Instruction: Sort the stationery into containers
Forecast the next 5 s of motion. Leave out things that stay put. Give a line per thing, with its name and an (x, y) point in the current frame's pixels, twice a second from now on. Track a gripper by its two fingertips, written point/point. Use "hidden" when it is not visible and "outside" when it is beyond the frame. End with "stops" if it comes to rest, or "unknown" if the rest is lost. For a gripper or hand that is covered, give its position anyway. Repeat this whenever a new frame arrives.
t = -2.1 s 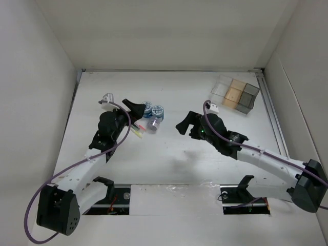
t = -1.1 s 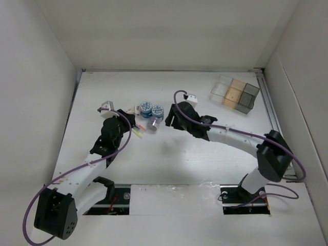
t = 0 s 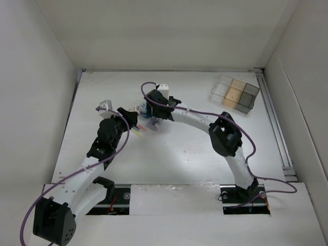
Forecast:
blue patterned-lid jar: (158, 113) (167, 104) (188, 90) (223, 76) (223, 81) (223, 85) stops
blue patterned-lid jar: (147, 109) (147, 109) (147, 109) (147, 109) (147, 109) (147, 109) (147, 109) (147, 109) (147, 109) (147, 109) (157, 100)
robot's left gripper: (128, 115)/(136, 112) (128, 115)/(136, 111) (133, 115)/(141, 112) (135, 116)/(143, 114) (136, 116)/(144, 114) (136, 116)/(144, 114) (136, 116)/(144, 114) (126, 113)/(134, 111) (119, 115)/(127, 112) stops
robot's right gripper: (152, 112)/(166, 112) (155, 110)/(166, 110) (201, 68)/(211, 75) (224, 69)/(232, 76) (225, 72)/(233, 79) (224, 77)/(232, 84) (215, 72)/(226, 80) (157, 84)/(169, 87) (138, 102)/(153, 102) (140, 106)/(154, 106) (143, 104)/(155, 105)

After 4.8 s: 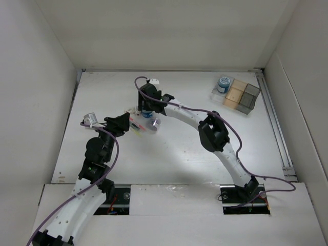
blue patterned-lid jar: (223, 85) (223, 85) (223, 86) (222, 88) (220, 90) stops
blue patterned-lid jar: (147, 109) (181, 78) (225, 80) (223, 83) (222, 85) (224, 84) hidden (224, 84) stops
robot's left gripper: (120, 116)/(128, 113) (126, 118)/(135, 115) (130, 119)/(139, 116) (131, 118)/(140, 115) (131, 119)/(140, 115) (131, 119)/(140, 115) (131, 119)/(140, 115) (144, 121)/(156, 119) (143, 121)/(156, 120) (146, 123)/(159, 123) (149, 124)/(159, 124)
robot's right gripper: (141, 106)/(153, 106) (179, 69)/(190, 75) (226, 72)/(235, 80) (221, 76)/(230, 84) (221, 79)/(229, 87) (221, 82)/(231, 90) (209, 78)/(211, 80) (169, 106)/(179, 110) (175, 103)/(186, 110) (174, 104)/(186, 111) (173, 106)/(185, 113)

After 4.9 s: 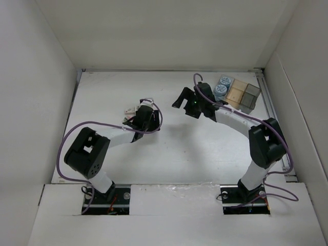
clear jar of paper clips: hidden (159, 121) (165, 124) (171, 128) (171, 128) (176, 121) (212, 87) (232, 81) (238, 84) (237, 86) (236, 90)
robot's left gripper: (148, 124)/(159, 124) (152, 121)/(162, 122) (161, 123)/(169, 127) (165, 125)/(173, 131) (165, 126)/(173, 131) (164, 122)/(174, 130) (161, 121)/(172, 128) (159, 123)/(171, 128) stops
robot's right gripper: (173, 106)/(185, 113) (176, 103)/(187, 111) (171, 114)/(181, 119) (164, 124)/(174, 129) (165, 125)/(171, 128) (170, 117)/(176, 121) (207, 85)/(214, 92) (241, 76)/(247, 85) (241, 77)/(248, 85) (240, 80)/(247, 88) (240, 83)/(247, 90)

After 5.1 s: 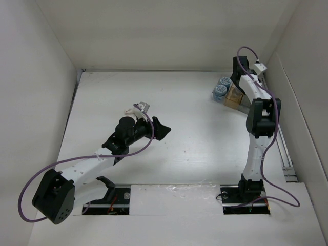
small pink and white stapler: hidden hidden (139, 110) hidden hidden hidden hidden hidden hidden (182, 119) hidden
robot's left gripper: (159, 124)/(170, 128) (156, 123)/(167, 125) (136, 125)/(144, 120) (137, 114)/(145, 109) (134, 115)/(145, 111) (133, 114)/(143, 110) (134, 112)/(141, 110) (142, 113)/(148, 111) (159, 111)/(165, 110) (178, 120)/(184, 122) (181, 122)/(187, 125)
robot's right gripper: (239, 82)/(248, 91) (237, 78)/(243, 86) (196, 102)/(196, 102) (186, 113)/(190, 116) (186, 118)/(194, 122) (186, 117)/(194, 122) (186, 118)/(194, 122) (184, 116)/(196, 123) (188, 112)/(199, 120) (184, 115)/(193, 123) (180, 121)/(183, 123)

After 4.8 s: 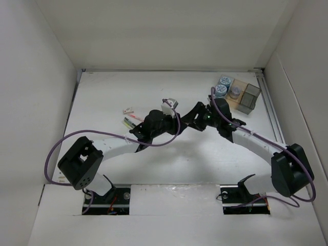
small pink and white stapler: hidden hidden (232, 90) (233, 93) (235, 97) (235, 98) hidden (235, 98) (235, 98) (235, 98) hidden
robot's left gripper: (181, 122)/(187, 125) (179, 121)/(189, 126) (173, 115)/(186, 122) (161, 117)/(175, 119) (153, 116)/(168, 116) (147, 115)/(161, 111) (129, 112)/(138, 104) (122, 110)/(132, 102) (122, 110)/(134, 103) (123, 112)/(134, 107) (123, 111)/(132, 107)
robot's right gripper: (180, 119)/(185, 124) (181, 120)/(183, 122) (212, 96)/(214, 99) (237, 87)/(239, 91) (238, 89)/(242, 95) (236, 86)/(241, 94) (208, 103)/(209, 104) (196, 105)/(203, 111) (195, 106)/(202, 112) (195, 106)/(202, 112) (198, 104)/(205, 110)

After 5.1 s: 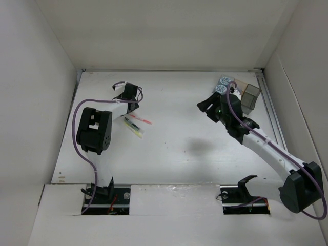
small white staple box: hidden hidden hidden (201, 111) hidden (201, 114) (203, 115) (203, 115) (208, 111) (231, 95) (234, 95)
robot's left gripper: (123, 111)/(132, 107) (128, 99)/(137, 93) (195, 95)/(205, 93) (195, 109)/(204, 109) (197, 104)/(204, 110) (198, 111)/(204, 118) (199, 111)/(205, 118) (199, 108)/(205, 117) (190, 102)/(202, 115) (162, 113)/(178, 115) (143, 118)/(158, 115)
robot's right gripper: (198, 104)/(205, 110) (203, 101)/(210, 107) (229, 83)/(235, 90) (224, 92)/(230, 102) (208, 103)/(214, 111) (204, 106)/(209, 113) (199, 110)/(202, 115) (199, 113)/(200, 114) (205, 109)/(205, 110) (233, 92)/(234, 94) (237, 91)/(238, 93)

